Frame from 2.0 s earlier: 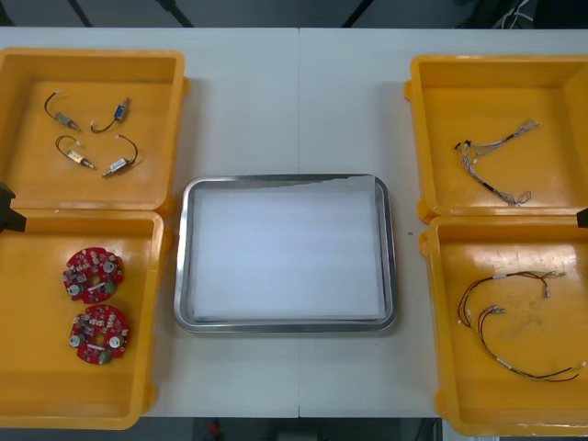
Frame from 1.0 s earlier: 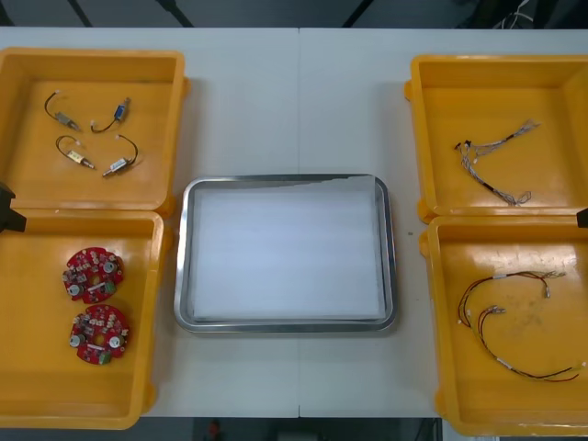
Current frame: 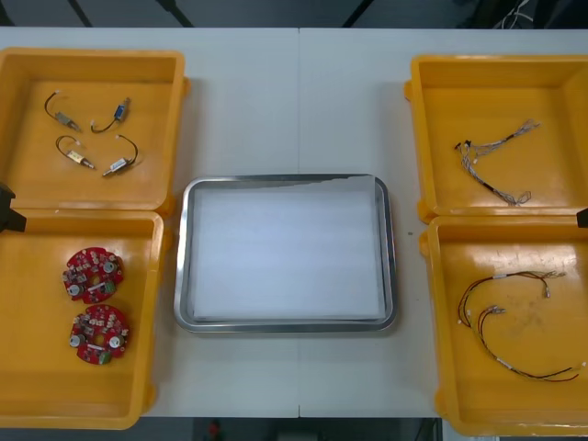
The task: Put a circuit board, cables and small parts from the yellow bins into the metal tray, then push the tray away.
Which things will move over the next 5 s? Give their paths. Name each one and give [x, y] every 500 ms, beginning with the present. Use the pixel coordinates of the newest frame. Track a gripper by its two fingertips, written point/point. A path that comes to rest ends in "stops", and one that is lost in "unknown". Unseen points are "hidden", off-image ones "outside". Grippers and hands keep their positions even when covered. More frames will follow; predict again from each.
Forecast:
robot's left gripper: [23, 227]/outside [23, 227]/outside [23, 230]/outside [23, 246]/outside [40, 258]/[5, 261] [60, 282]/[28, 283] [75, 285]/[45, 287] [82, 281]/[54, 284] [87, 286]/[58, 288] [90, 286]/[61, 291] [93, 292]/[65, 297]
robot's right gripper: [578, 223]/outside [578, 223]/outside [578, 223]/outside [579, 238]/outside [571, 291]/outside [536, 327]/[559, 308] [512, 347]/[534, 328] [509, 358]/[530, 339] [514, 365]/[534, 345] [502, 372]/[522, 351] [497, 376]/[517, 355]

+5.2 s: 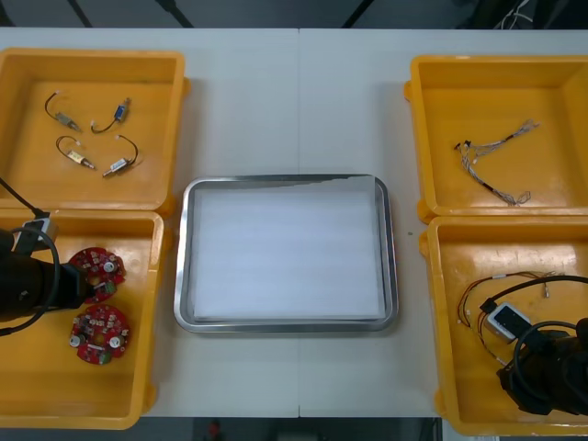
red round circuit board: [93, 275] [88, 274] [74, 273] [60, 272] [51, 265] [62, 237] [78, 213] [120, 207] [188, 216] [216, 245] [224, 263]
multicoloured wire cable: [523, 351] [526, 349] [540, 316] [553, 282] [560, 254] [547, 244] [540, 238] [545, 237] stops
robot's left gripper: [92, 292]/[65, 296] [80, 290]/[71, 292] [77, 287]/[68, 288] [60, 286]/[50, 286] [32, 282]/[21, 283] [46, 258]/[35, 260] [63, 238]/[52, 243] [126, 221]/[114, 225] [187, 230]/[176, 234] [213, 268]/[203, 271] [215, 279]/[205, 282]
robot's right gripper: [501, 372]/[514, 359] [509, 365]/[509, 364] [542, 346]/[543, 346] [560, 308]/[561, 308] [554, 251]/[555, 251] [514, 223]/[515, 222] [523, 225]/[524, 225] stops

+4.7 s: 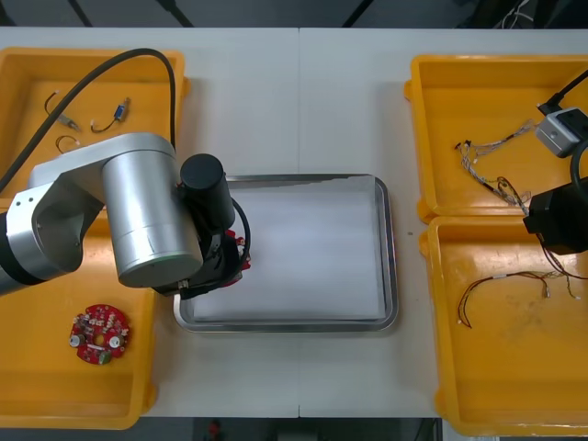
red round circuit board: [221, 258] [226, 266] [225, 277] stops
multicoloured wire cable: [545, 237] [545, 237] [545, 237] [545, 237] [545, 237] [537, 246] [466, 255] [394, 268] [332, 282] [321, 291] [318, 291]
robot's left gripper: [213, 278]/[203, 280] [218, 279]/[208, 282] [219, 296]/[209, 297] [226, 293]/[199, 297] [223, 284]/[189, 290] [165, 187]/[131, 205] [71, 111]/[42, 137] outside outside [12, 54]/outside [40, 74]/[17, 91]
robot's right gripper: [527, 226]/[527, 226] [527, 226]/[527, 226] [526, 226]/[527, 226] [526, 226]/[527, 226] [526, 226]/[527, 226] [526, 241]/[526, 241] [452, 255]/[453, 255] [378, 268]/[378, 267] [326, 284]/[326, 283] [317, 300]/[317, 299] [319, 309]/[316, 279]

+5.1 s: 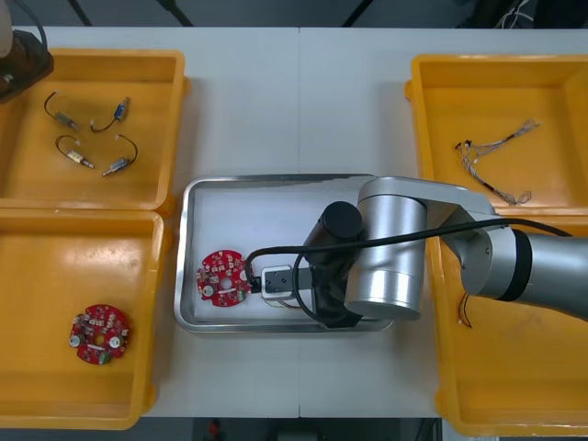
small solenoid with wire: [62, 114] [62, 114] [62, 114] [62, 114] hidden hidden hidden hidden [65, 84] [119, 128] [187, 171]
small solenoid with wire: [74, 153] [74, 153] [74, 153] [74, 153] [75, 153] [75, 154] [73, 159] [70, 164] [68, 170] stops
robot's left gripper: [48, 76]/[25, 93] [62, 90]/[38, 105] [67, 100]/[46, 117] [73, 116]/[54, 133] [73, 125]/[59, 135] [67, 127]/[61, 131] [46, 121]/[39, 126] [29, 100]/[21, 104] [81, 94]/[74, 100] [134, 137]/[126, 143] [198, 180]/[191, 186]
robot's right gripper: [322, 309]/[320, 278] [331, 277]/[337, 247] [376, 228]/[398, 205] [424, 181]/[455, 171] [471, 155]/[505, 156] [512, 143]/[547, 151] [521, 121]/[554, 133] [505, 107]/[526, 129] [504, 119]/[519, 142] [501, 129]/[514, 152] [498, 137]/[511, 160]

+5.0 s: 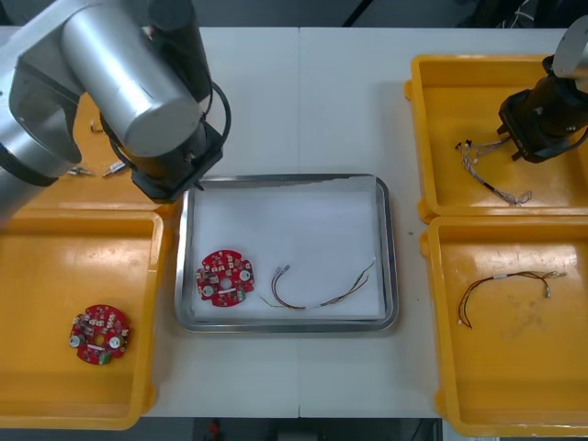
small solenoid with wire: [187, 171] [230, 204] hidden hidden [231, 218] stops
grey wire bundle: [501, 141] [501, 141] [503, 143] [504, 145] [531, 124] [535, 96] [470, 115] [407, 144] [361, 181] [341, 203] [322, 226]
robot's left gripper: [198, 180]/[191, 186] [235, 210]/[229, 216] [238, 219]/[232, 225] [245, 218]/[228, 232] [231, 207]/[206, 231] [137, 123]/[117, 154] [72, 121]/[53, 148] [58, 120]/[41, 145] [50, 131]/[37, 156] [77, 159]/[63, 182] [91, 168]/[77, 190]
robot's right gripper: [498, 137]/[511, 160] [493, 143]/[506, 165] [499, 154]/[500, 156] [501, 151]/[501, 151] [528, 129]/[529, 129] [530, 99]/[531, 99] [484, 104]/[485, 104] [405, 147]/[405, 147] [356, 185]/[356, 185] [321, 216]/[321, 216] [323, 229]/[325, 221]

